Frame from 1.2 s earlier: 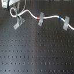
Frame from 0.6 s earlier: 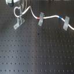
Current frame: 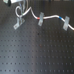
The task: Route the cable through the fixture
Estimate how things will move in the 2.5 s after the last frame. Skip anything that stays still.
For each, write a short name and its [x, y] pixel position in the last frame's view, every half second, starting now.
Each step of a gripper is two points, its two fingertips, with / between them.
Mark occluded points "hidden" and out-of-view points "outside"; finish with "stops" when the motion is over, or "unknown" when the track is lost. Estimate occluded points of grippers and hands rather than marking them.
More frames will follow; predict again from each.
white cable with colored bands: [35, 17] [36, 18] [36, 18] [36, 19] [38, 19] [38, 19]
robot gripper: [22, 15]/[23, 14] [21, 15]/[22, 14] [20, 14]/[22, 14] [20, 14]/[21, 14] [20, 13]/[21, 14] [20, 13]/[21, 14]

